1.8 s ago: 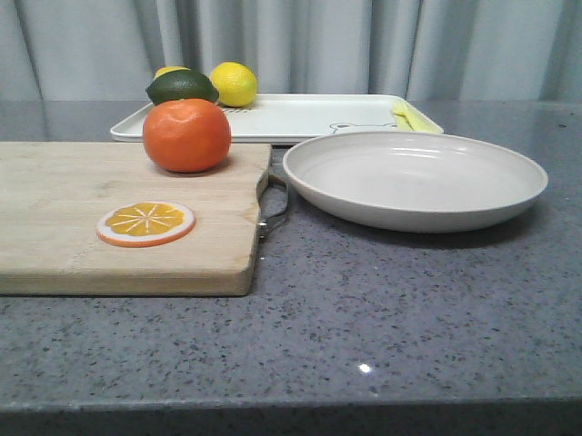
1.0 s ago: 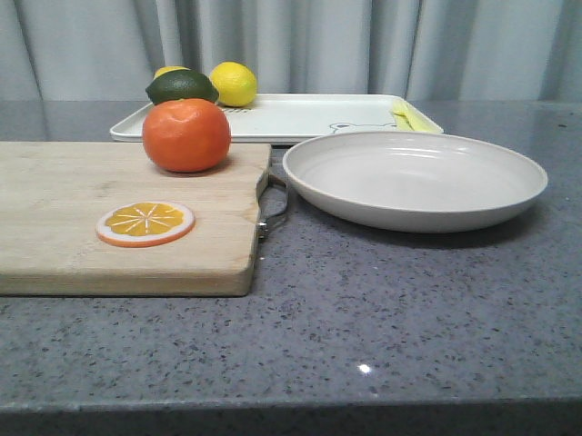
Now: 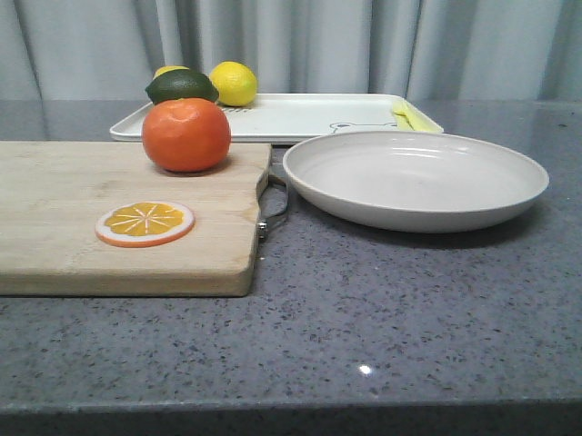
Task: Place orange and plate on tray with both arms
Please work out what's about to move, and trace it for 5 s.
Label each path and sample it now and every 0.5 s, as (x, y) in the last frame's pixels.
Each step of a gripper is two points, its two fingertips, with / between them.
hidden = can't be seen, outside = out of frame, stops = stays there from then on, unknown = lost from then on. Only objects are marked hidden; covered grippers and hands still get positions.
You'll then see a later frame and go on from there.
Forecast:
orange: (186, 135) (186, 135) (186, 135) (186, 135) (186, 135) (186, 135) (191, 130) (197, 124) (371, 107) (399, 158) (397, 157)
robot's left gripper: outside outside outside outside (61, 12)/outside (160, 73)/(218, 62) (170, 127)/(226, 120) (185, 115)/(232, 110) (349, 96)/(405, 91) (378, 146)/(436, 147) (372, 145)/(446, 146)

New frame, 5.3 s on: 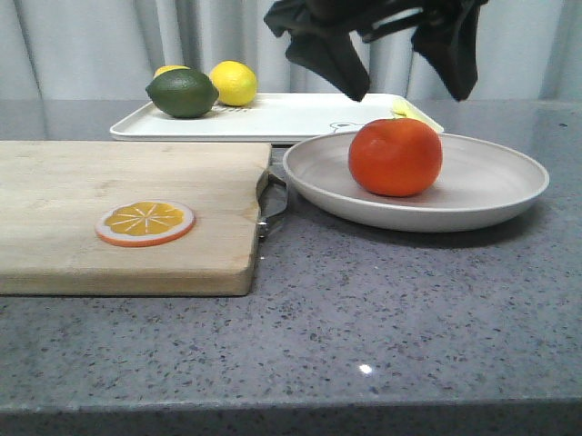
orange: (396, 157) (396, 157) (396, 157) (396, 157) (396, 157) (396, 157) (396, 157) (396, 157) (398, 157) (388, 147) (344, 101)
round white plate: (416, 181) (416, 181) (416, 181) (416, 181) (416, 181) (416, 181) (416, 181) (416, 181) (418, 181) (412, 167) (368, 117)
robot's left gripper: (377, 95)/(454, 89) outside outside outside outside outside stops
robot's right gripper: outside outside outside outside outside outside (539, 97)/(580, 107) (519, 161)/(558, 169) (518, 175)/(548, 181) (519, 168)/(525, 170) (467, 91)/(471, 92)

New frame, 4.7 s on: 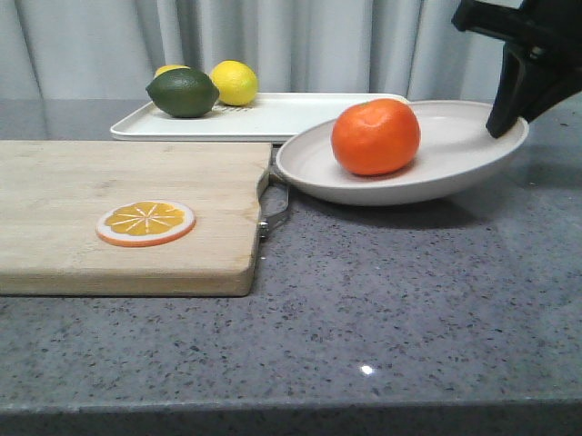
orange: (376, 137) (323, 76) (297, 86) (276, 94) (272, 98) stops
round white plate: (402, 153) (345, 93) (314, 100) (289, 105) (288, 111) stops
robot's right gripper: (508, 133)/(512, 135) (441, 85)/(445, 87) (379, 88)/(382, 89) (366, 110)/(369, 111) (361, 99)/(379, 109) (388, 59)/(388, 59) outside outside outside outside outside

